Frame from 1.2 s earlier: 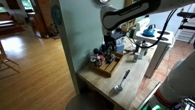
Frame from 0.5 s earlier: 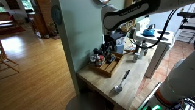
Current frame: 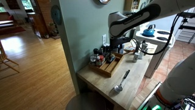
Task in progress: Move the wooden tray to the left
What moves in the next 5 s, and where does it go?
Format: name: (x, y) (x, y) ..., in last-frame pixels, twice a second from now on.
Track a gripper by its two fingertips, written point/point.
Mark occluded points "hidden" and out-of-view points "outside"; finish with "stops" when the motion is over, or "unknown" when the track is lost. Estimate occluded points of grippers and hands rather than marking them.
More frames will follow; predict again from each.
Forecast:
wooden tray: (106, 64) (106, 64) (106, 64) (106, 64) (106, 64) (106, 64) (106, 64) (106, 64) (106, 64) (106, 65) (105, 67)
gripper: (118, 53)/(110, 56) (123, 59)/(114, 60) (123, 58)/(114, 60) (122, 62)/(113, 62) (124, 65)/(116, 63) (124, 65)/(116, 63) (123, 66)/(115, 63) (120, 67)/(116, 66) (117, 67)/(117, 67) (117, 68)/(116, 68) (117, 71)/(116, 71)

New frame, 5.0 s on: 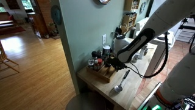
wooden tray: (105, 67) (103, 70) (102, 70) (101, 71) (100, 71) (99, 71) (98, 71) stops
red-lidded spice jar: (100, 63) (97, 65) (96, 66) (95, 66) (94, 66) (93, 66) (92, 66) stops
dark canister with white lid: (107, 51) (105, 52) (105, 53) (104, 53) (104, 53) (102, 53) (101, 53) stops
gripper: (117, 71)/(116, 71) (115, 74)/(114, 73) (114, 75)/(113, 74) (113, 75)/(112, 75) (112, 76)/(111, 75) (110, 75)/(109, 75) (109, 75)/(108, 75) (108, 75)/(107, 74) (108, 75)/(105, 73) (112, 73)/(104, 70) (115, 65)/(106, 63)

